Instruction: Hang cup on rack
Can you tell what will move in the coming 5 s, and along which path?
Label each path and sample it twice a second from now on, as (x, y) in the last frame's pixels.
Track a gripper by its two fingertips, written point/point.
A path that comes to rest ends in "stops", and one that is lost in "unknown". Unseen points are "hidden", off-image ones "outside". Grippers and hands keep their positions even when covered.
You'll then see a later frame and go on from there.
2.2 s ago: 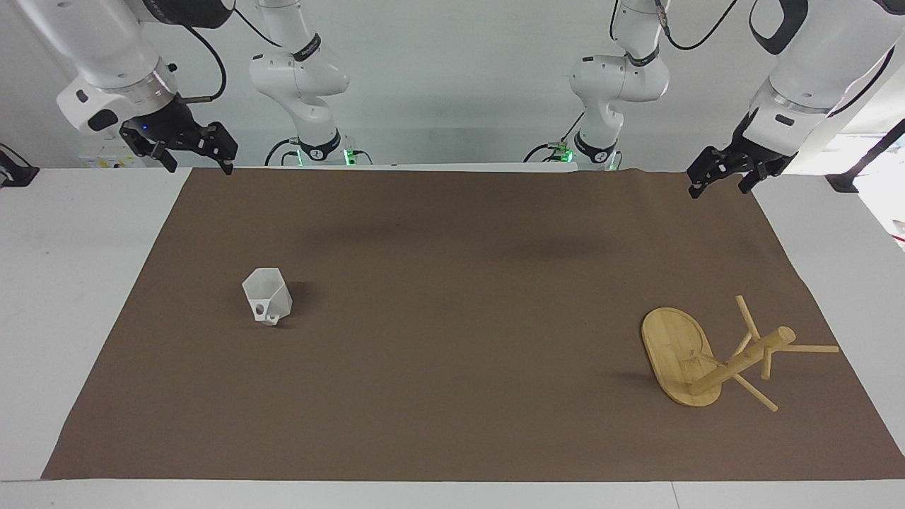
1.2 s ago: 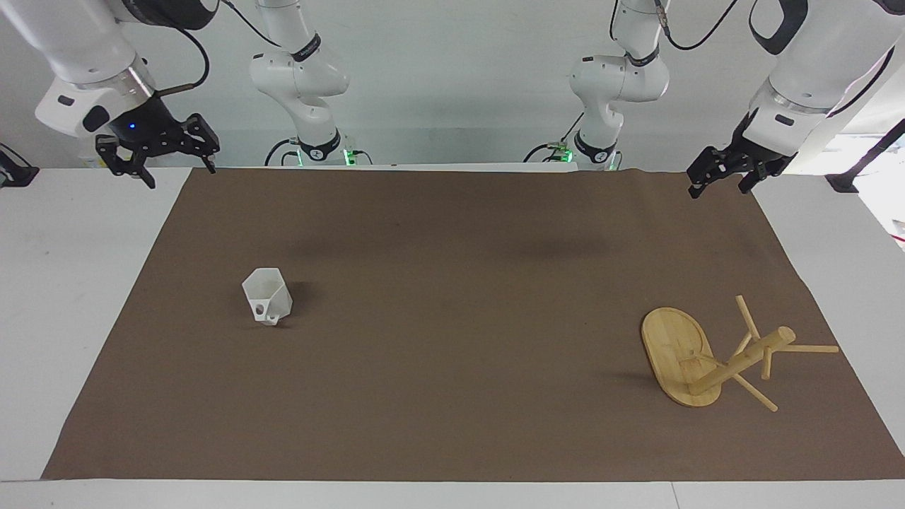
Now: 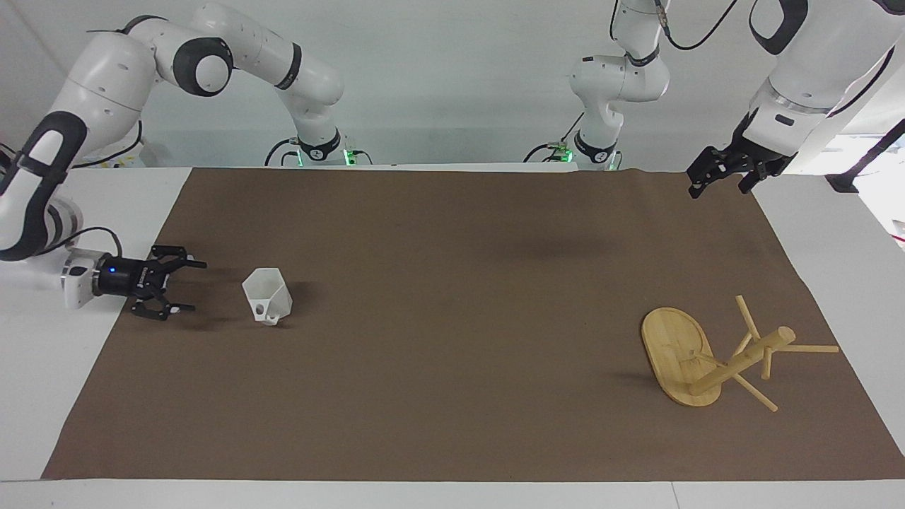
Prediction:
white faceted cup: (267, 296) (267, 296) (271, 296) (271, 296) (273, 294) (276, 291) (286, 291) (343, 292) (443, 293) (472, 291) (500, 287)
robot's left gripper: (696, 194)/(742, 189) (696, 194)/(742, 189) (696, 194)/(742, 189) (696, 194)/(742, 189) (696, 194)/(742, 189) (696, 194)/(742, 189) (699, 194)/(745, 188) (647, 210)/(691, 201) (549, 253)/(586, 238) (514, 280)/(551, 263) (496, 275)/(533, 260)
robot's right gripper: (196, 307)/(207, 268) (229, 321)/(238, 285) (257, 328)/(264, 292) (265, 317)/(271, 283) (275, 314)/(280, 281) (291, 310)/(293, 277) (299, 307)/(301, 280) (350, 311)/(349, 283) (453, 314)/(454, 283) (483, 314)/(484, 282) (507, 307)/(510, 276)

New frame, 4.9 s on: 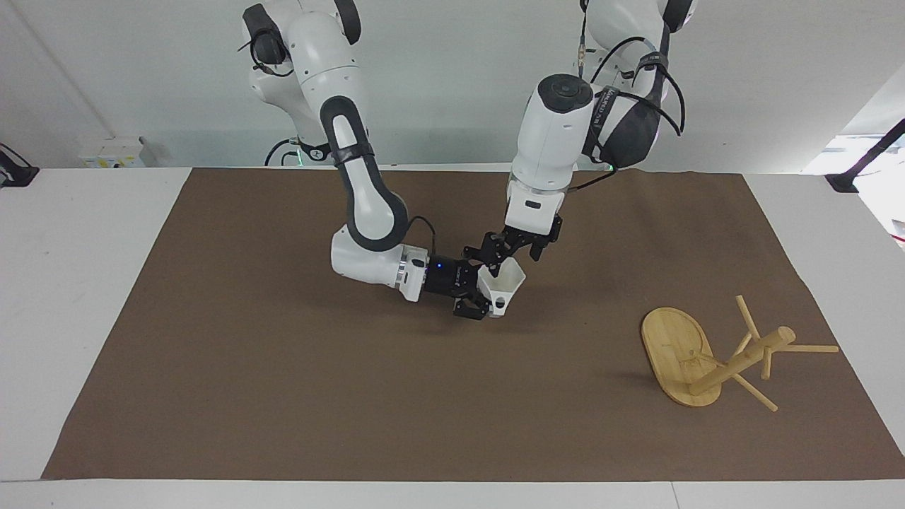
white faceted cup: (501, 287) (496, 288) (496, 288) (497, 291) (517, 305) (569, 326) (603, 319) (639, 330) (661, 343) (678, 353) (696, 368)
robot's left gripper: (495, 274)/(533, 259) (500, 279)/(532, 265) (512, 278)/(518, 276) (513, 278)/(514, 277) (522, 286)/(523, 285) (585, 314)/(586, 313) (616, 302)/(617, 302) (649, 318)/(649, 317) (671, 326)/(671, 326) (690, 331)/(690, 330) (703, 334)/(706, 330)
robot's right gripper: (509, 306)/(511, 276) (505, 309)/(508, 278) (505, 309)/(508, 278) (503, 311)/(507, 278) (483, 321)/(490, 282) (381, 338)/(390, 299) (319, 301)/(332, 260) (264, 290)/(289, 250) (227, 258)/(270, 226) (172, 182)/(228, 175) (183, 158)/(237, 158)

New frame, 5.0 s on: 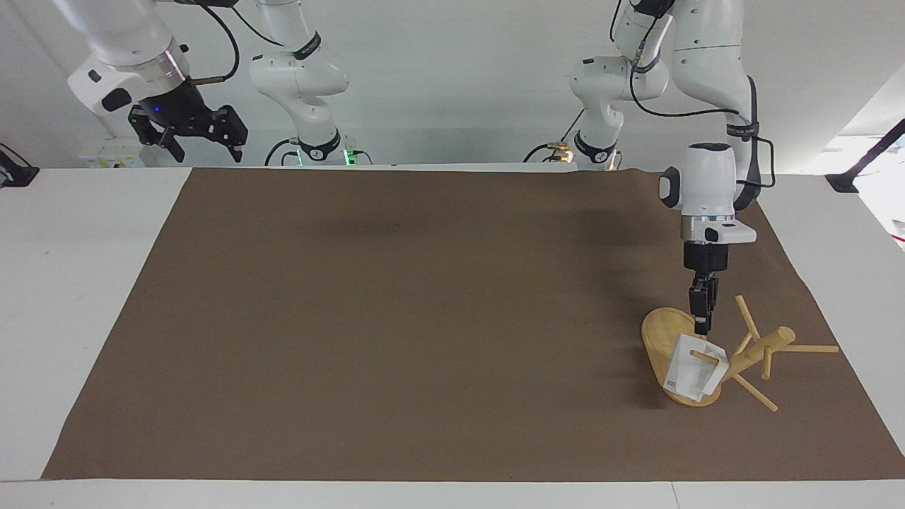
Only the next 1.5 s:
robot's left gripper: (703, 334)/(706, 330) (702, 315)/(712, 295) (718, 230)/(746, 210) (716, 206)/(760, 199)

